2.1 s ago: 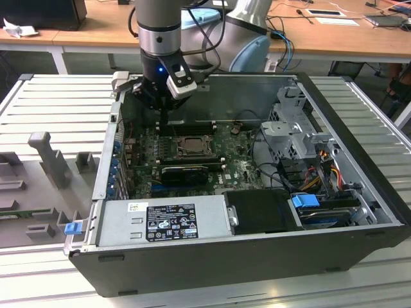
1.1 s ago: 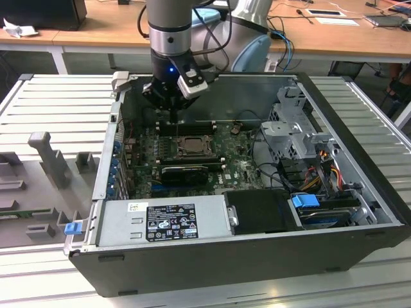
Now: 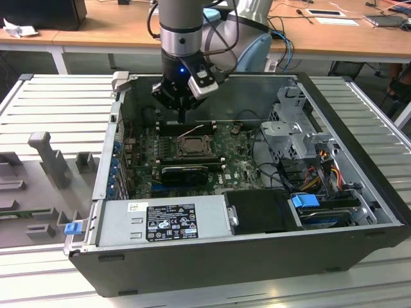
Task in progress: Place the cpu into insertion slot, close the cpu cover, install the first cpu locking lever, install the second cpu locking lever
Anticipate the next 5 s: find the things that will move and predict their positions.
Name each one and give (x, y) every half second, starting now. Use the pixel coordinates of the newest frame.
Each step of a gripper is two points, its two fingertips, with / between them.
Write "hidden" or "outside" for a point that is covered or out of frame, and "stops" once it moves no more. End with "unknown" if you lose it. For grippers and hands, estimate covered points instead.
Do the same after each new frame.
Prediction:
gripper: (182, 122)/(182, 122) (183, 123)/(182, 123) (185, 127)/(184, 127) (187, 128)/(187, 128) (189, 130)/(189, 130) (193, 129)/(192, 130) (194, 130)/(194, 130) (195, 130)/(195, 130) (197, 130)/(197, 130) (198, 131)/(198, 131) (200, 132)/(200, 132)

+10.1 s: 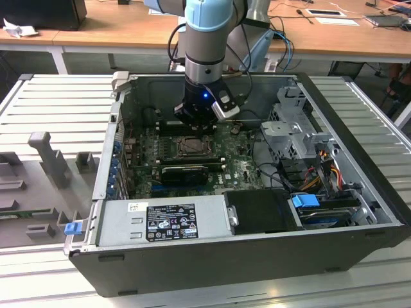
gripper: (199, 137)/(199, 137) (199, 136)/(199, 136) (199, 131)/(199, 131) (199, 131)/(199, 131) (200, 132)/(199, 132) (200, 133)/(199, 133) (200, 134)/(200, 134) (200, 135)/(200, 135) (200, 133)/(200, 133) (201, 125)/(201, 125) (202, 131)/(201, 131)

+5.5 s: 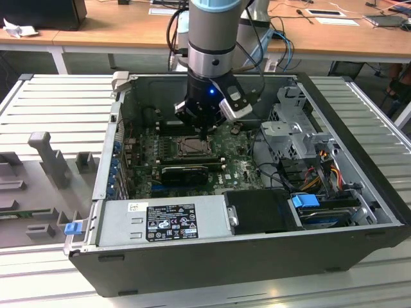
metal CPU locking lever: (195, 149) (195, 149) (195, 149) (195, 149) (195, 150) (194, 151) (194, 153) (194, 155) stops
gripper: (203, 138)/(202, 138) (202, 142)/(202, 142) (203, 148)/(202, 148) (201, 151)/(201, 151) (196, 151)/(195, 151) (189, 151)/(189, 151) (187, 154)/(187, 154) (185, 157)/(184, 157) (182, 158)/(182, 158) (179, 159)/(179, 159) (177, 159)/(177, 159)

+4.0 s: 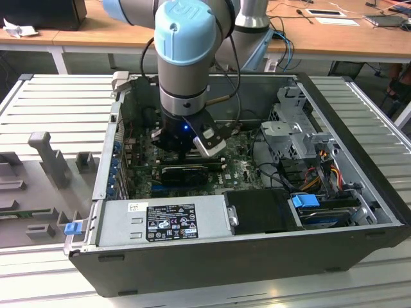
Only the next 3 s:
gripper: (182, 158)/(182, 158) (179, 159)/(179, 159) (177, 159)/(177, 159) (177, 158)/(177, 158) (177, 157)/(177, 157) (176, 156)/(176, 156) (176, 149)/(175, 149)

